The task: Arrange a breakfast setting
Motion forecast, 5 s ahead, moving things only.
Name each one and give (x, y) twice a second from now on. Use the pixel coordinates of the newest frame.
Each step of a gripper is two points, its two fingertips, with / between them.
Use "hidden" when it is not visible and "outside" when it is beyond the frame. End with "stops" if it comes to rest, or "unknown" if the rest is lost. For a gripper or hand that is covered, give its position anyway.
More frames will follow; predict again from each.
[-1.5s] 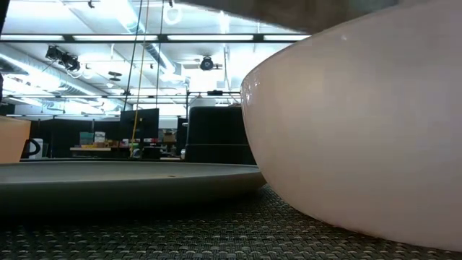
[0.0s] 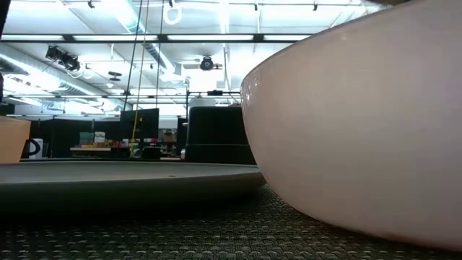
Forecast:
Cheerios Protein cereal box: (386, 0) (354, 1) (321, 1) (316, 1) (310, 1) (321, 1) (285, 4) (205, 13) (234, 7) (251, 5) (267, 4)

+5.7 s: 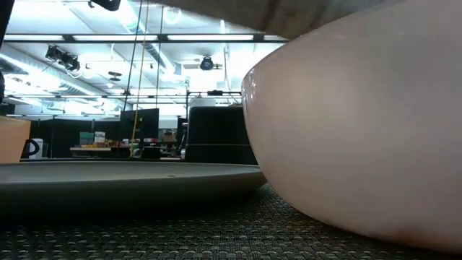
Cheerios Protein cereal box: (271, 4) (249, 6) (255, 5) (261, 4) (143, 4) (56, 4) (142, 4) (182, 3) (191, 1) (208, 0) (217, 0)
robot's left gripper: outside outside outside outside outside outside (97, 7)/outside (147, 20)/(138, 1) (165, 4)/outside outside outside

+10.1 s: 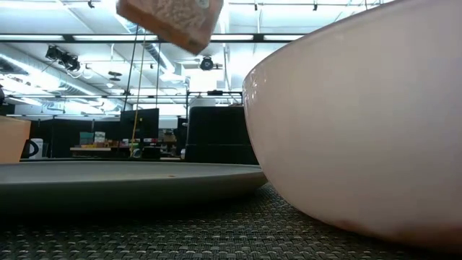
Cheerios Protein cereal box: (177, 4) (169, 6) (162, 8) (145, 27) (123, 56) (96, 88) (87, 102) stops
robot's left gripper: outside outside outside outside (118, 47)/(118, 47) (97, 86)/(97, 86) (87, 100)/(87, 100) (84, 106)/(94, 107) (80, 108)/(99, 108) (78, 92)/(98, 91) (83, 50)/(102, 50)

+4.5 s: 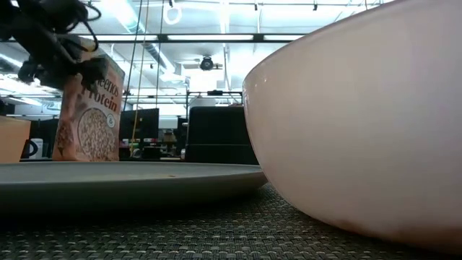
robot's left gripper: (78, 92)/(98, 91) (83, 50)/(102, 50) outside outside outside outside outside outside stops
robot's right gripper: outside outside outside outside/(247, 23) (235, 55)/(241, 63) (233, 88)/(236, 92) (236, 94)/(239, 96) (234, 100)/(237, 102) (233, 105)/(235, 108) (233, 109)/(234, 110) (230, 93)/(231, 93)

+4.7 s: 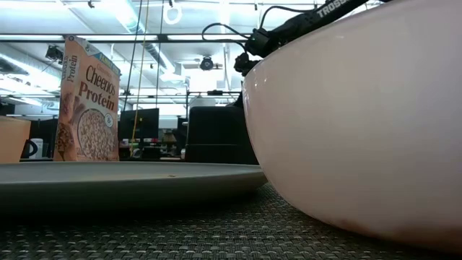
sliced bagel half: hidden hidden (201, 41) (205, 52) (203, 71) (207, 110) (200, 138) (198, 161) (200, 170) stops
robot's left gripper: outside outside outside outside outside outside outside outside outside (84, 19)/(78, 3) (146, 26)/(142, 10)
robot's right gripper: (233, 108)/(234, 109) (227, 76)/(228, 77) (214, 39)/(215, 42) (205, 36)/(205, 43) (200, 58)/(201, 67) (208, 77)/(208, 88) (197, 108)/(197, 118) (204, 113)/(205, 133) (207, 71)/(210, 85) (228, 40)/(232, 50) (235, 48)/(239, 57)

